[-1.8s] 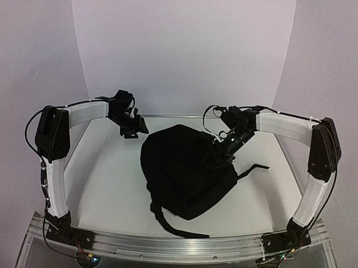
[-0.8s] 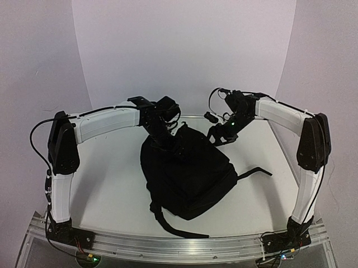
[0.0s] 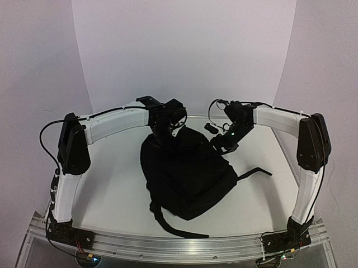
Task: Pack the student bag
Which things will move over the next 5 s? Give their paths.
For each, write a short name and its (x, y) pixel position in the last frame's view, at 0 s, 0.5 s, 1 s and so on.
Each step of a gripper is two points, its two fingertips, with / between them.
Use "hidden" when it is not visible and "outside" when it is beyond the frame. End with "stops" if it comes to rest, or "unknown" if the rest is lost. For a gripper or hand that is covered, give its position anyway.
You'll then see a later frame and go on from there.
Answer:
black backpack: (186, 173) (181, 173) (175, 170) (175, 170) (174, 170) (170, 169) stops
robot's left gripper: (171, 155)/(172, 155) (172, 148)/(172, 148) (159, 129)/(169, 132) (182, 126)/(192, 128) (177, 158)/(186, 158) (157, 151)/(165, 151) (183, 137)/(197, 137) (184, 147)/(194, 146) (181, 145)/(190, 144) (182, 147)/(191, 146) (182, 149)/(186, 148)
robot's right gripper: (207, 157)/(216, 156) (201, 158)/(209, 160) (212, 139)/(218, 143) (209, 139)/(214, 144) (199, 152)/(205, 156) (196, 155)/(196, 155) stops

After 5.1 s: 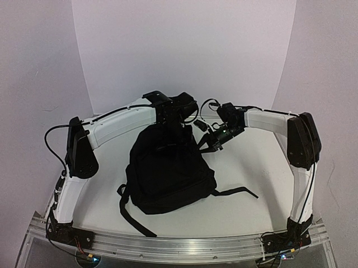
black backpack: (169, 169) (171, 170) (172, 170) (172, 170) (172, 170) (172, 170) (172, 170) (172, 170) (173, 170) (176, 170) (177, 170)
robot's left gripper: (182, 149)/(185, 148) (178, 145)/(178, 145) (187, 140)/(187, 140) (184, 141)/(184, 141) (184, 141)/(184, 141) (184, 140)/(184, 140) (184, 139)/(184, 139) (181, 143)/(181, 143) (168, 156)/(168, 156) (152, 158)/(152, 158) (143, 165)/(143, 165)
robot's right gripper: (195, 152)/(195, 152) (199, 152)/(199, 153) (199, 137)/(201, 139) (189, 148)/(193, 150) (196, 141)/(200, 143) (193, 142)/(197, 144) (191, 148)/(193, 149) (195, 147)/(195, 147) (199, 148)/(199, 148) (204, 148)/(204, 148) (204, 148)/(204, 148)

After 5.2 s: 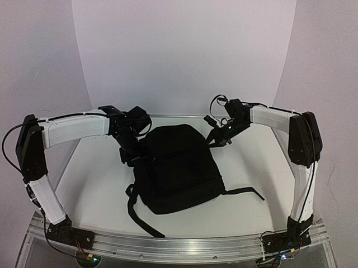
black backpack: (177, 170) (177, 170) (177, 170) (181, 173) (209, 181) (209, 181) (207, 184) (204, 185) (198, 183) (192, 181) (192, 180)
robot's left gripper: (140, 166)/(148, 163) (136, 125)/(153, 118) (144, 146)/(150, 143) (149, 178)/(153, 177) (158, 139)/(173, 134) (166, 161)/(177, 158) (168, 189)/(176, 187) (166, 162)/(181, 156) (178, 163)/(187, 159) (157, 166)/(170, 159) (155, 164)/(167, 157)
robot's right gripper: (205, 146)/(206, 146) (216, 146)/(225, 148) (216, 173)/(224, 175) (198, 139)/(207, 139) (215, 125)/(227, 125) (248, 169)/(258, 165) (221, 147)/(229, 146) (221, 122)/(231, 123) (244, 162)/(253, 165) (211, 143)/(220, 146) (235, 150)/(243, 154)

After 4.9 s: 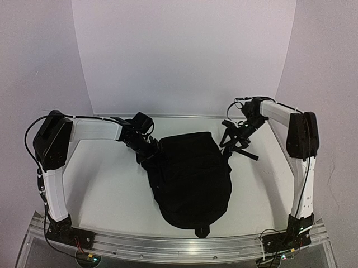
black backpack: (190, 180) (197, 181) (189, 175) (166, 161) (166, 161) (166, 161) (166, 161) (166, 156) (168, 154) (170, 153) (171, 152)
robot's left gripper: (156, 167)/(167, 159) (172, 152)/(188, 150) (156, 155)/(166, 152) (148, 133)/(164, 129) (189, 173)/(204, 178) (187, 179)/(201, 185) (188, 184)/(189, 184) (182, 157)/(182, 157) (189, 148)/(189, 148) (193, 150)/(193, 150) (194, 155)/(194, 155)
robot's right gripper: (221, 146)/(230, 150) (233, 162)/(238, 166) (210, 154)/(215, 158) (224, 158)/(230, 163) (218, 162)/(223, 167) (202, 166)/(209, 171) (201, 167)/(208, 172) (211, 152)/(218, 160) (203, 154)/(209, 164) (197, 157)/(202, 166) (200, 166)/(201, 168)

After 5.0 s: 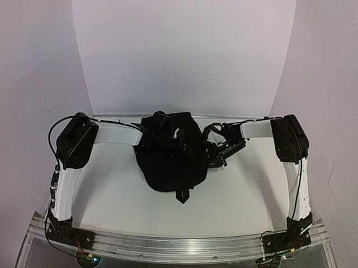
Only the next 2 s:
black backpack: (171, 152) (171, 153) (167, 158) stops
robot's left gripper: (194, 155)/(194, 155) (192, 165)/(194, 164) (174, 180)/(189, 178) (134, 123)/(154, 113) (91, 153)/(110, 141)
robot's right gripper: (200, 166)/(201, 168) (207, 170)/(207, 170) (215, 161)/(219, 162) (235, 126)/(247, 126) (261, 143)/(275, 148)

